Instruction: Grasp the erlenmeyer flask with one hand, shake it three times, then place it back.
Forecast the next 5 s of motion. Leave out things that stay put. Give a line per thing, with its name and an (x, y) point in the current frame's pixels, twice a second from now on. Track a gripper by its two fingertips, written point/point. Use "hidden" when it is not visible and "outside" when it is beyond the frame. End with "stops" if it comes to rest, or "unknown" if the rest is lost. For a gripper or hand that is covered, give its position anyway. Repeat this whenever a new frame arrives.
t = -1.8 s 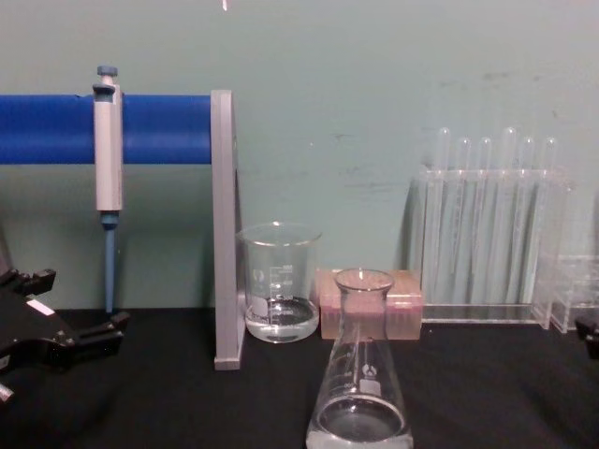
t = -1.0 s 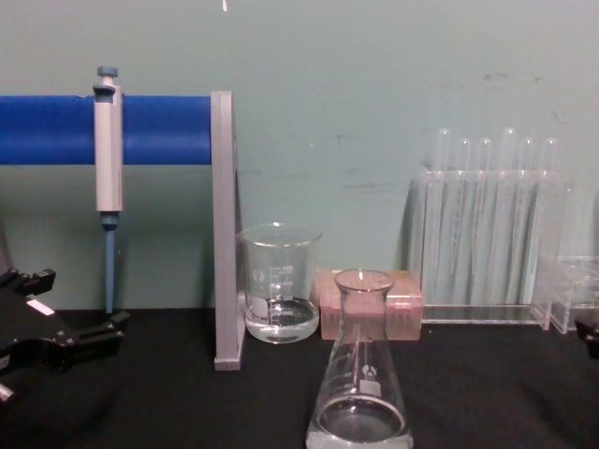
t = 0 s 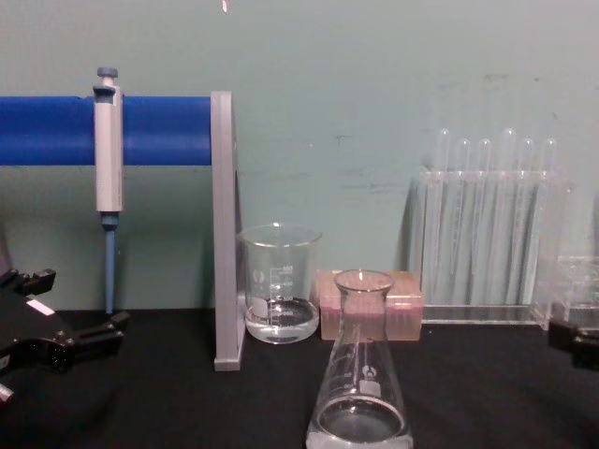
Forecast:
robot's right gripper: (557, 327)/outside (489, 331)/(543, 287) (433, 340)/(482, 294) (386, 337)/(434, 294) (355, 333)/(402, 291) (331, 329)/(379, 290) (321, 328)/(369, 290) (321, 325)/(370, 287) (321, 326)/(370, 288) (323, 323)/(366, 290) (334, 314)/(356, 297)

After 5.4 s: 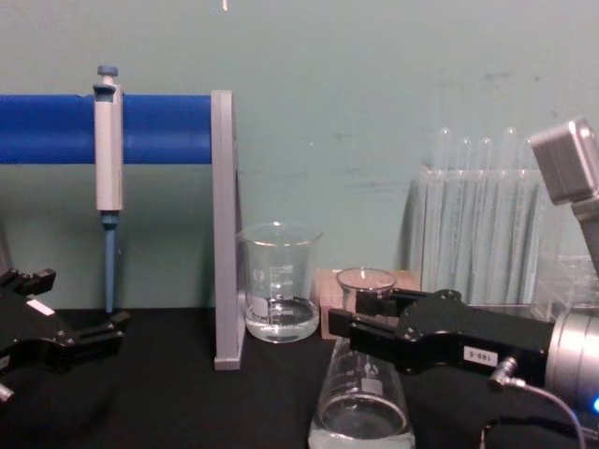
glass erlenmeyer flask: (362, 375) (365, 371) (374, 347) (384, 323) (393, 299) (382, 304) (364, 318) (383, 308) (443, 285) (498, 276) (541, 275)
robot's right gripper: (334, 314)/(356, 297) (336, 311)/(358, 294) (350, 266)/(373, 252) (367, 231)/(391, 220) (374, 225)/(400, 215) (368, 226)/(393, 214) (338, 241)/(363, 226) (355, 231)/(382, 217) (429, 207)/(460, 198) (501, 201)/(534, 194) (528, 203)/(561, 197)

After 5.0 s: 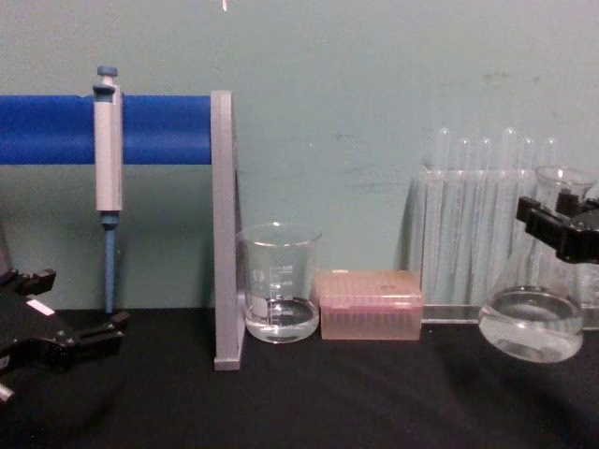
glass erlenmeyer flask: (541, 275) (494, 283) (454, 298) (414, 313) (417, 313) (482, 290) (564, 285) (546, 284) (484, 289) (426, 300) (397, 310)
robot's right gripper: (528, 203)/(561, 197) (477, 211)/(509, 203) (405, 226)/(434, 213) (364, 245)/(393, 230) (379, 239)/(408, 225) (462, 218)/(494, 209) (550, 217)/(584, 210) (533, 215)/(566, 208) (457, 218)/(488, 208) (393, 230)/(422, 216) (366, 237)/(396, 222)

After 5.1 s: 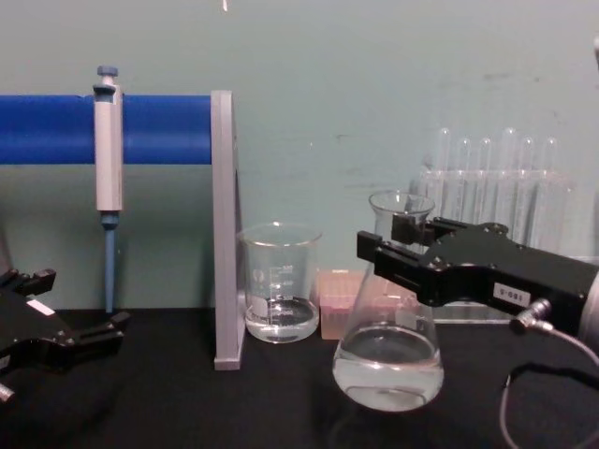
glass erlenmeyer flask: (391, 312) (383, 313) (371, 321) (362, 335) (353, 352) (347, 363) stops
robot's right gripper: (365, 237)/(394, 223) (358, 240)/(386, 226) (344, 251)/(371, 236) (335, 267)/(361, 251) (323, 287)/(349, 271) (318, 302)/(343, 285) (317, 305)/(342, 289) (318, 306)/(343, 289) (316, 313)/(345, 293) (304, 321)/(358, 285) (303, 320)/(359, 283)

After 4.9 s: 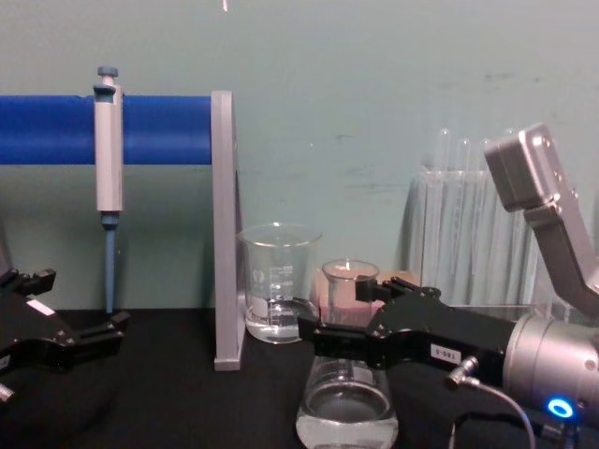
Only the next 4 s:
robot's right gripper: (303, 320)/(359, 283) (305, 318)/(361, 281) (351, 329)/(404, 291) (438, 324)/(492, 291) (465, 296)/(525, 272) (458, 296)/(520, 279) (445, 310)/(507, 294) stops

